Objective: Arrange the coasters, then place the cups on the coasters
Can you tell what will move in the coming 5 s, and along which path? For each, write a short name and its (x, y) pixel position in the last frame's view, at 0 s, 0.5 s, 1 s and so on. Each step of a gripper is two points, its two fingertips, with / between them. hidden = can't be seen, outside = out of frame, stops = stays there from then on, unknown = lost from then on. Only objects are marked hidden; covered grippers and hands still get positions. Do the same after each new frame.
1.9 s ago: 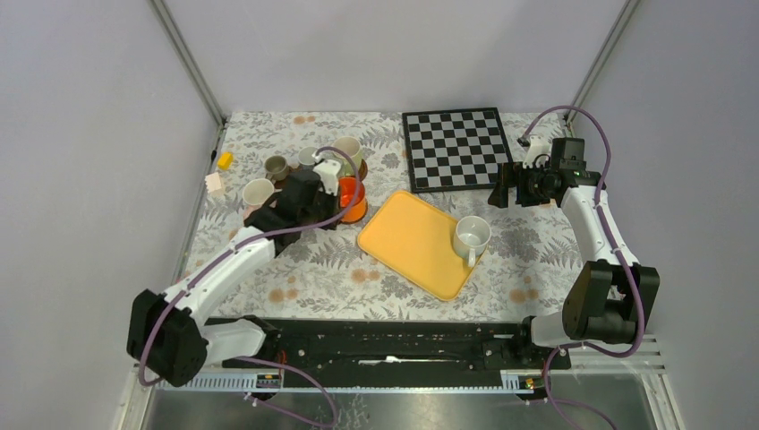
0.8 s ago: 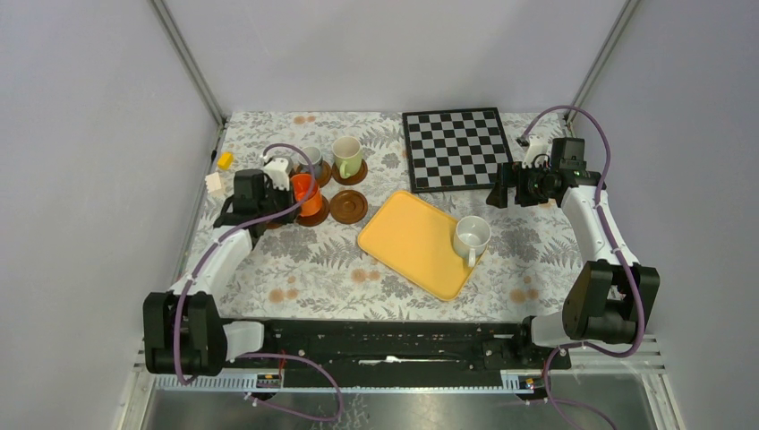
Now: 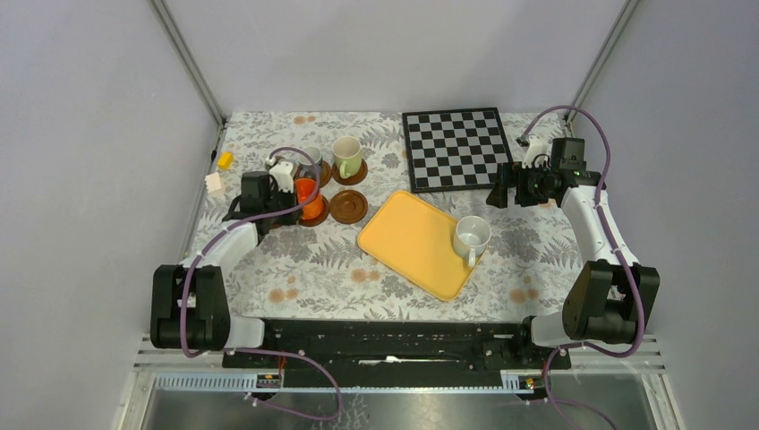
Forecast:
robot's left gripper: (298, 211)/(301, 211) (297, 210)/(301, 210) (289, 205)/(304, 207) (284, 184)/(303, 188) (355, 183)/(373, 193) (423, 223)/(445, 237) (445, 239)/(474, 255) (454, 239)/(483, 253) (443, 240)/(456, 247) stops
robot's right gripper: (487, 201)/(514, 198) (487, 201)/(514, 198) (487, 201)/(514, 198) (487, 201)/(514, 198) (489, 200)/(516, 198) (504, 194)/(533, 195) stops

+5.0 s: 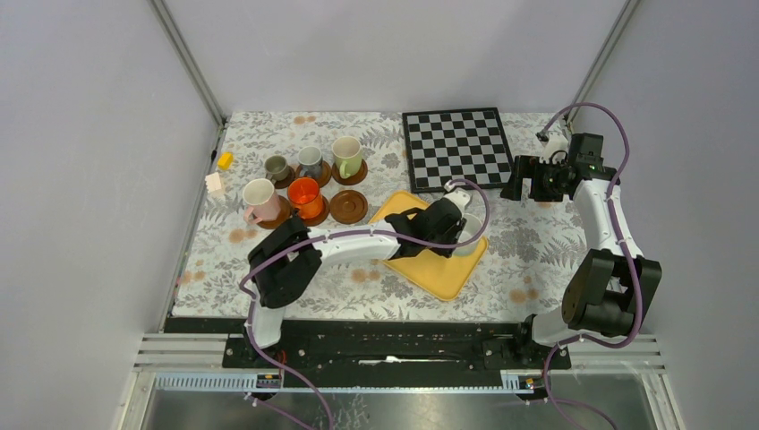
white and pale blue mug: (464, 234) (458, 232) (431, 226) (388, 212) (362, 197) (348, 190) stops
robot's left gripper: (446, 241)/(455, 246) (444, 241)/(448, 243) (418, 232)/(422, 234) (380, 219)/(384, 220) (353, 204)/(357, 205) (340, 197)/(344, 197) (339, 204)/(342, 204) (340, 203)/(344, 203) (340, 204)/(344, 204) (337, 205)/(344, 206) (330, 205)/(347, 206)

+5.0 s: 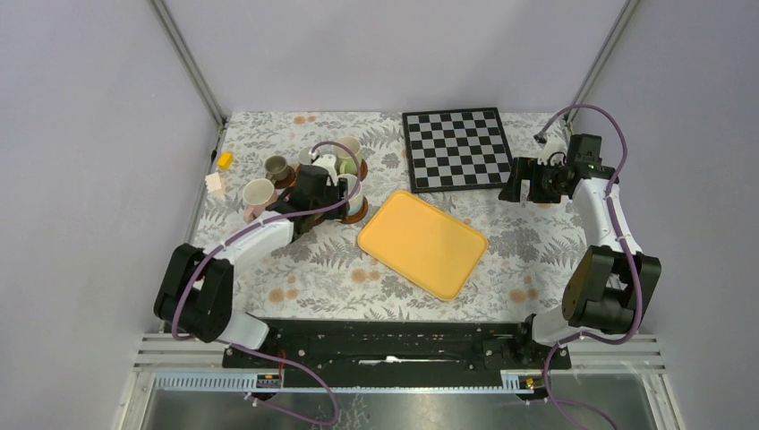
yellow tray: (422, 245) (422, 245) (422, 245) (422, 245) (414, 252) (394, 270) (394, 270) (394, 270) (390, 270) (377, 273) (373, 274)
robot's left gripper: (329, 204)/(347, 206) (318, 177)/(351, 183) (303, 154)/(339, 159) (267, 144)/(303, 138) (268, 144)/(303, 137) (268, 145)/(303, 137) stops
robot's right gripper: (499, 196)/(526, 197) (491, 198)/(516, 196) (426, 211)/(438, 202) (384, 241)/(390, 233) (362, 265)/(365, 255) (343, 298)/(343, 283) (405, 258)/(408, 229) (472, 292)/(470, 264) (461, 276)/(456, 248) (442, 273)/(437, 245) (437, 283)/(435, 253)

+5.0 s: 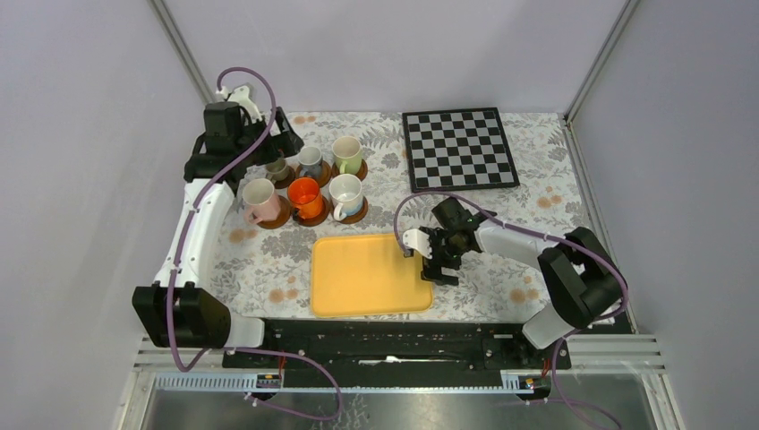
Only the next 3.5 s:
yellow tray: (372, 274) (367, 274) (354, 273) (338, 272) (321, 272) (309, 271) stops
robot's left gripper: (270, 151)/(302, 142) (309, 225)/(320, 240) (302, 246)/(306, 260) (275, 185)/(287, 202) (261, 172)/(279, 184) (257, 170)/(278, 182) (249, 158)/(274, 167) (238, 138)/(270, 140)
robot's right gripper: (438, 284)/(436, 254) (433, 288)/(433, 258) (413, 291)/(414, 261) (398, 289)/(398, 259) (382, 291)/(382, 261) (371, 290)/(372, 260) (382, 260)/(391, 229) (457, 174)/(484, 159)

